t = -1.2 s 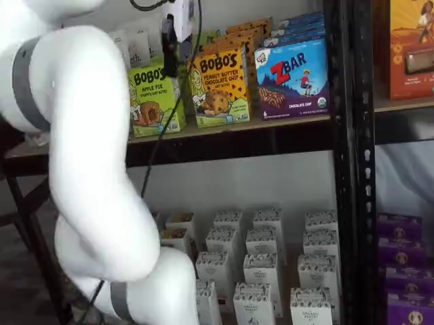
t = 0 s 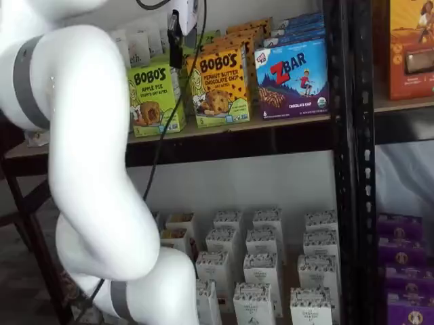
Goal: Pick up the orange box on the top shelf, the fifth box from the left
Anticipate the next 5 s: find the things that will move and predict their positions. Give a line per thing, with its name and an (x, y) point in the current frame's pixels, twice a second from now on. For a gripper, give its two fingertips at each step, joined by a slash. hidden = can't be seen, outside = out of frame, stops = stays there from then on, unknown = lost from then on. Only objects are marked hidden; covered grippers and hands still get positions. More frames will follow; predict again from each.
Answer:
gripper: (178, 65)/(191, 46) (191, 62)/(203, 43) (200, 63)/(210, 43) (205, 66)/(215, 49) (208, 69)/(218, 53) (208, 72)/(218, 57) (209, 74)/(219, 59) (210, 75)/(219, 60) (210, 75)/(218, 60) (209, 75)/(216, 63) (208, 75)/(215, 63)

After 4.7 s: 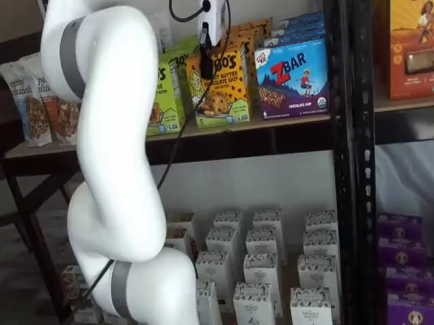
orange Bobo's peanut butter chocolate chip box: (219, 86) (219, 86) (219, 86) (219, 86) (218, 86) (217, 85) (216, 82) (215, 80) (209, 79) (201, 79) (194, 81)
gripper: (208, 75)/(215, 63) (208, 75)/(215, 63) (209, 75)/(216, 63) (209, 77)/(216, 65) (208, 77)/(213, 69) (208, 77)/(212, 69) (209, 75)/(213, 67) (204, 69)/(209, 63) (199, 68)/(204, 60) (189, 68)/(195, 61) (182, 68)/(189, 61)

